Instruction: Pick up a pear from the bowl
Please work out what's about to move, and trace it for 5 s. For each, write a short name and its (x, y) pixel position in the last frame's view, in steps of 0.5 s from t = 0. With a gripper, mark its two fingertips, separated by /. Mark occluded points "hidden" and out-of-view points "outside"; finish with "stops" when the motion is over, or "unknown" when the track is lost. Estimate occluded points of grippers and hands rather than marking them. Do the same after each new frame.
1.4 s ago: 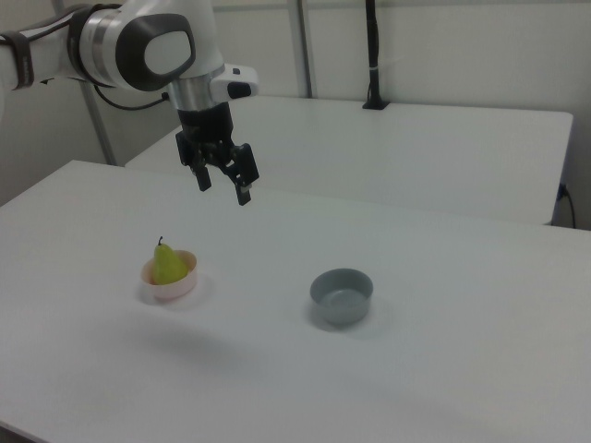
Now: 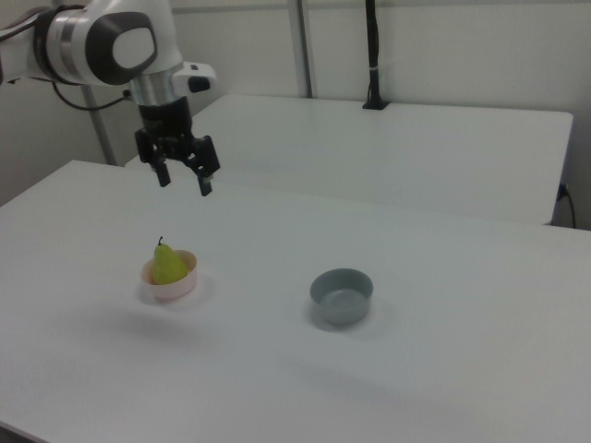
green pear: (169, 267) (169, 267) (169, 267) (169, 267) (170, 265) (171, 263) (175, 259) (199, 233) (223, 210) (237, 238) (251, 266)
gripper: (207, 194)/(169, 186) (168, 199)/(129, 196) (176, 223)/(137, 223) (185, 251)/(148, 256) (187, 265)/(153, 272) (185, 267)/(157, 273) (182, 258)/(155, 264) (172, 209)/(142, 213) (239, 213)/(208, 213) (255, 231)/(224, 231) (264, 271)/(235, 270)

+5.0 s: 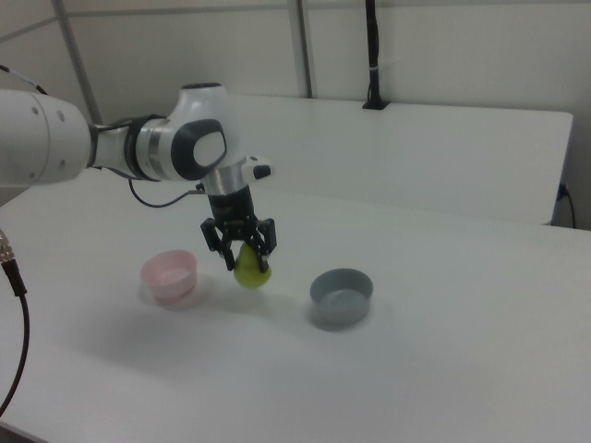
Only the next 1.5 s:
green pear: (251, 266) (252, 272) (253, 278) (254, 281)
gripper: (264, 271)/(235, 270) (266, 285)/(238, 283) (272, 268)/(233, 266) (239, 207)/(199, 203)

